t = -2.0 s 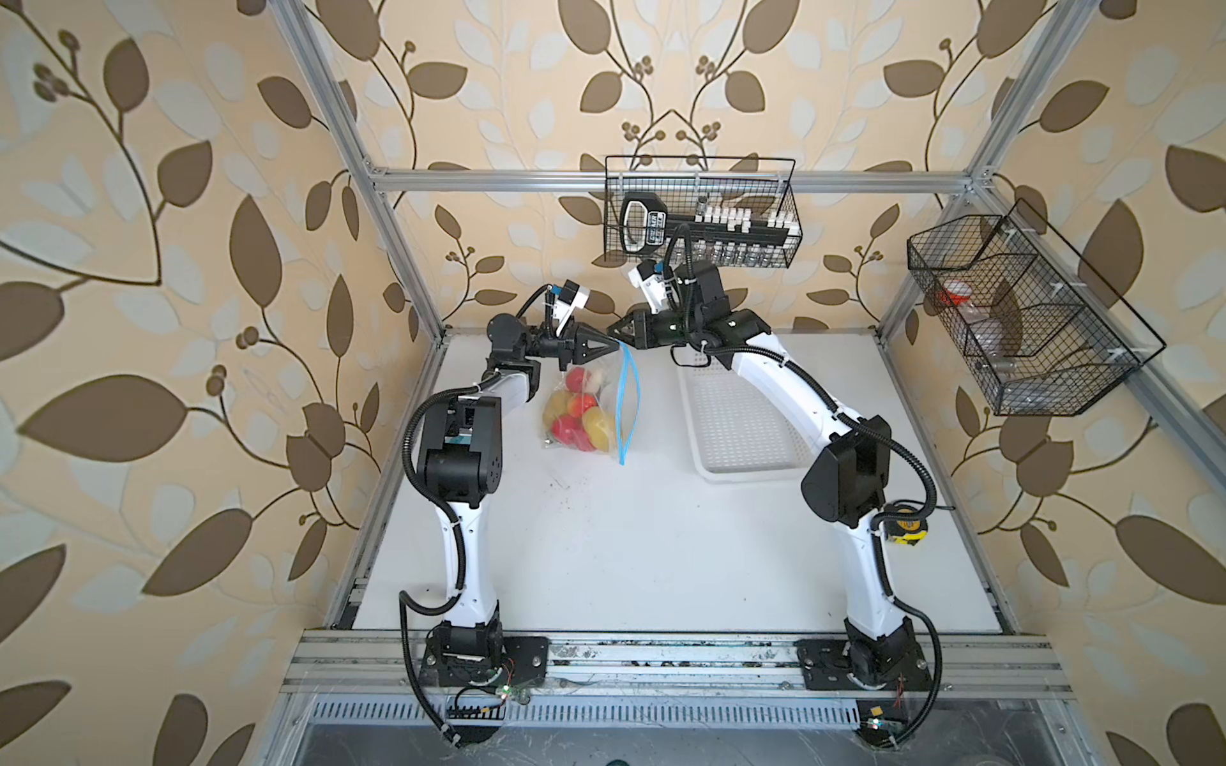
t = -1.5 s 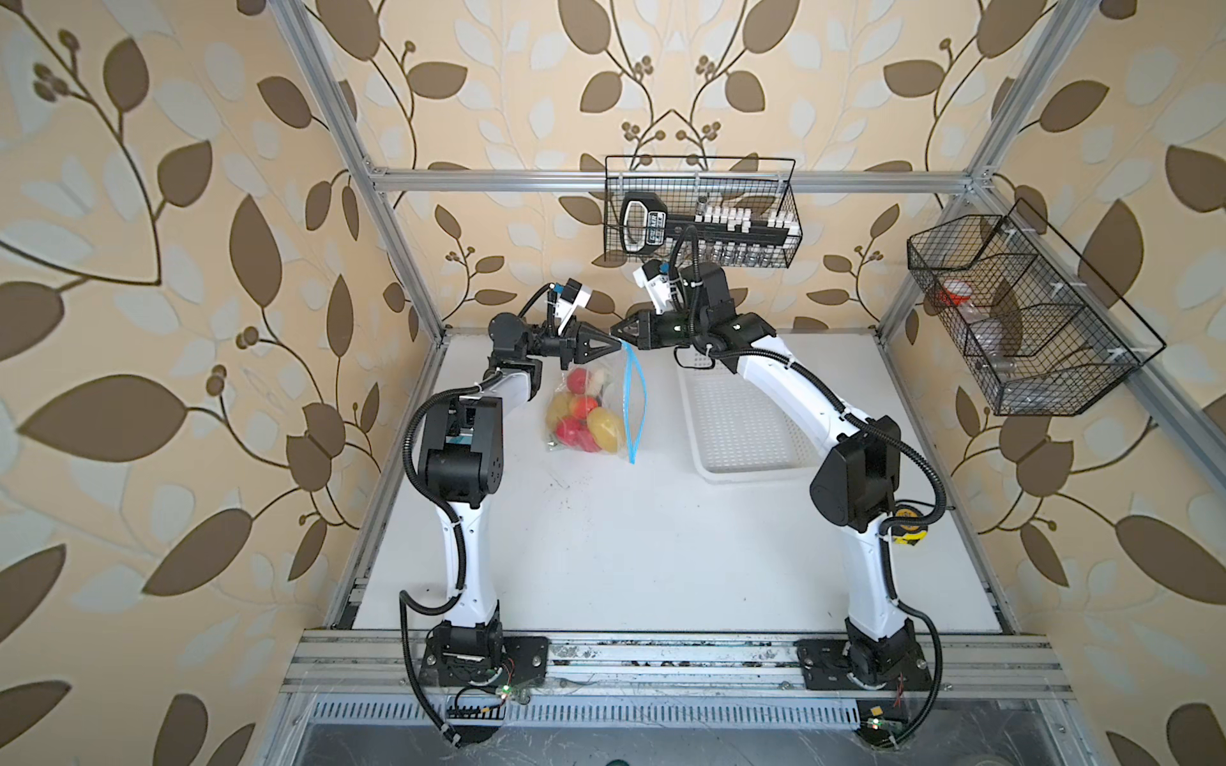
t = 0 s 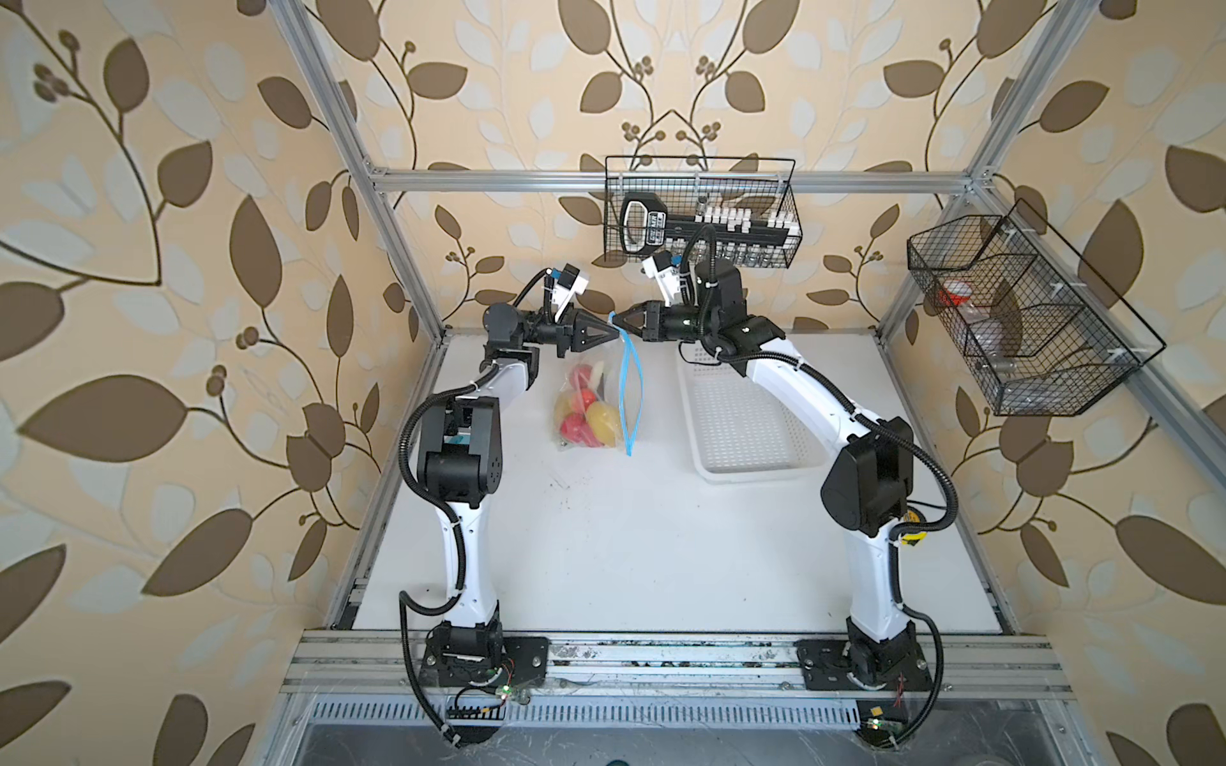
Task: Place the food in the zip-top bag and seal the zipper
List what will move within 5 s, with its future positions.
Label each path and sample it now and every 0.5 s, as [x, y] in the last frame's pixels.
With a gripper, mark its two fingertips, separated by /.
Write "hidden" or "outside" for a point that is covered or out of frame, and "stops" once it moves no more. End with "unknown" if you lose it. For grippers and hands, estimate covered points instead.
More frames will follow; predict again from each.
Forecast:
robot's left gripper: [618, 331]/[618, 331] [616, 327]/[616, 330] [614, 326]/[614, 327] [612, 325]/[612, 326] [604, 317]/[604, 318] [597, 310]/[596, 310] [594, 305]/[594, 306] [590, 300]/[590, 300] [582, 297]/[582, 298] [567, 299]/[567, 300] [557, 312]/[557, 312]
robot's right gripper: [615, 320]/[616, 320] [617, 319]/[618, 320] [617, 320]/[618, 320] [620, 324]/[621, 324] [623, 334]/[624, 334] [625, 342]/[626, 342] [630, 350]/[631, 350] [642, 364]/[643, 364] [646, 387]/[648, 386] [648, 401]/[649, 401] [646, 397]/[647, 397]

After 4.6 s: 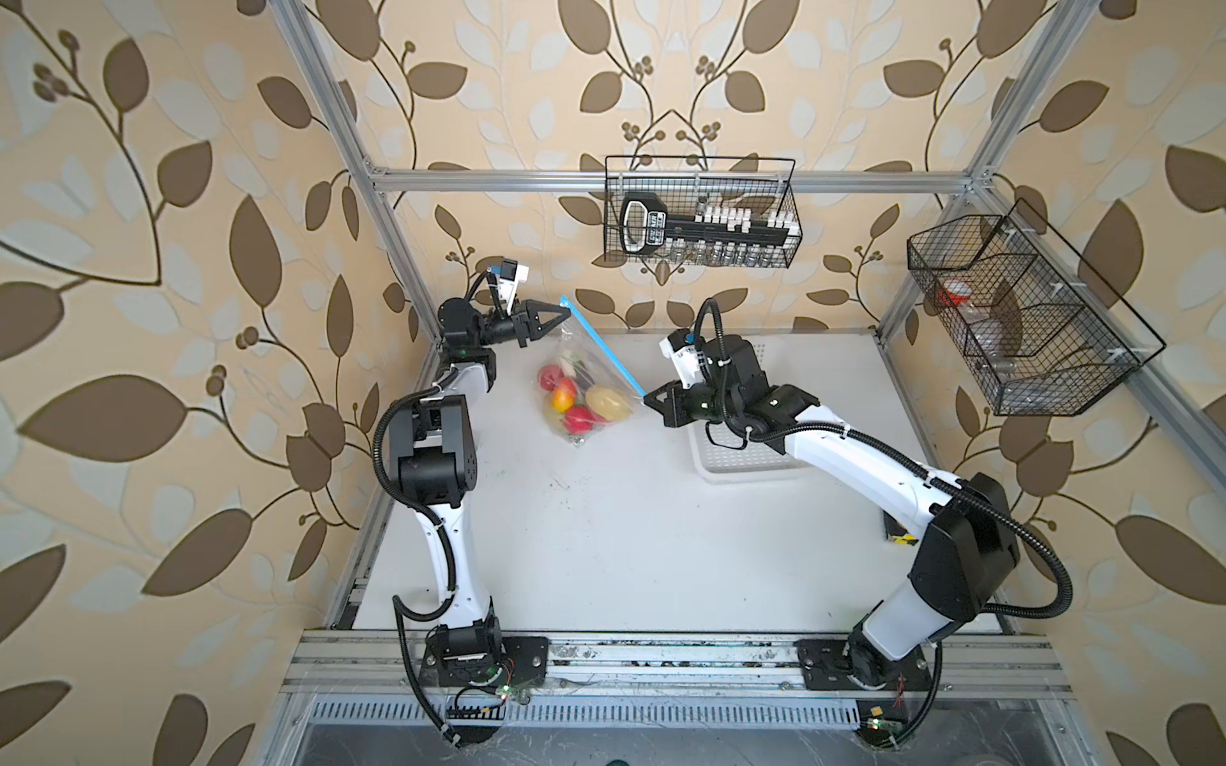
clear zip-top bag of food with blue zipper: [584, 381] [584, 389] [586, 399] [587, 406] [586, 423] [582, 442] [584, 437] [582, 426] stops
robot's left gripper: [564, 307]/[565, 307] [555, 312]/[556, 312] [546, 315]/[546, 315] [542, 325]/[543, 325] [529, 347]/[530, 347] [532, 369]/[533, 369] [540, 362]/[541, 362] [545, 355]/[546, 355] [534, 355]/[548, 354] [509, 356]/[549, 353] [503, 357]/[544, 351]
robot's right gripper: [646, 401]/[648, 400] [647, 396]/[648, 396] [650, 390]/[651, 390] [662, 392]/[663, 392] [667, 404]/[669, 403] [664, 400]/[666, 400] [655, 375]/[656, 375] [649, 361]/[650, 361] [648, 360]/[655, 360] [634, 345]/[662, 345] [643, 332]/[682, 330]

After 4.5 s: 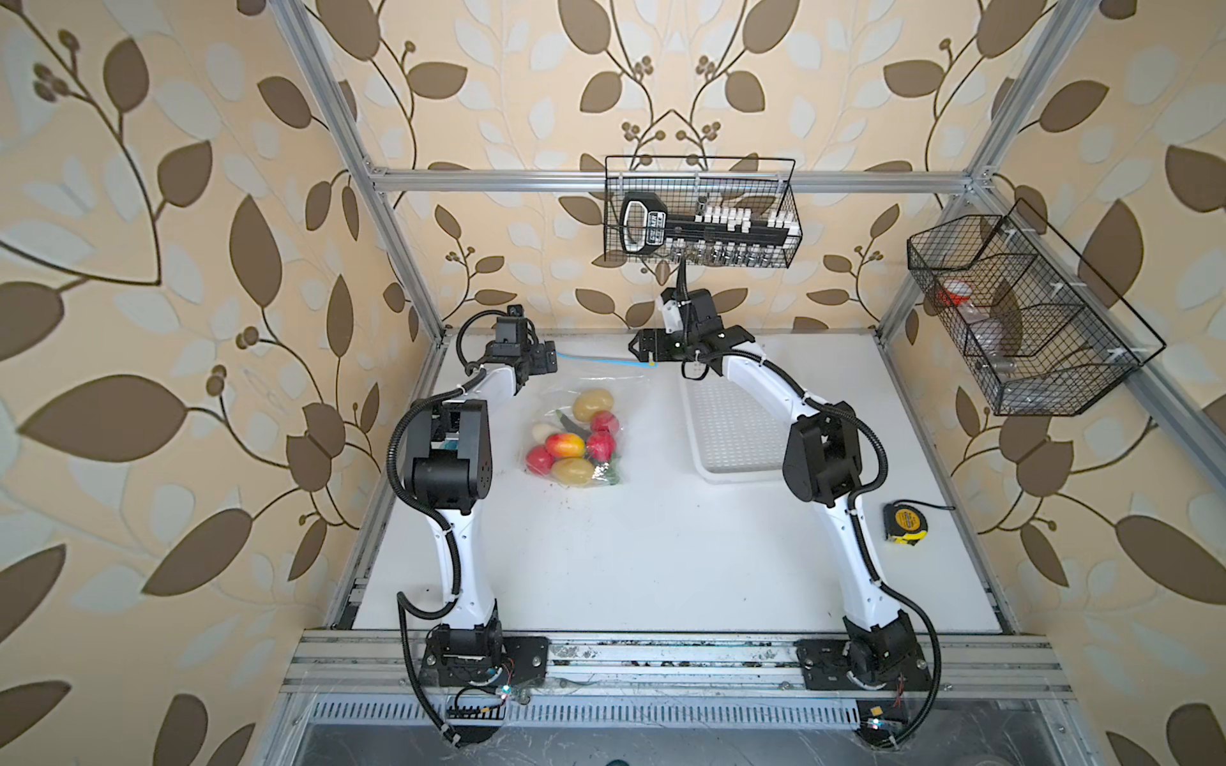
robot's left gripper: [509, 356]/[549, 353] [502, 357]/[544, 351] [495, 366]/[539, 362] [487, 394]/[533, 388] [477, 419]/[523, 412] [475, 439]/[520, 430] [482, 452]/[525, 445] stops
robot's right gripper: [632, 345]/[664, 345] [645, 329]/[684, 327] [684, 344]/[728, 342] [728, 361]/[778, 359] [760, 390]/[813, 389] [785, 427]/[838, 429] [792, 437]/[845, 441] [808, 436]/[861, 444] stops

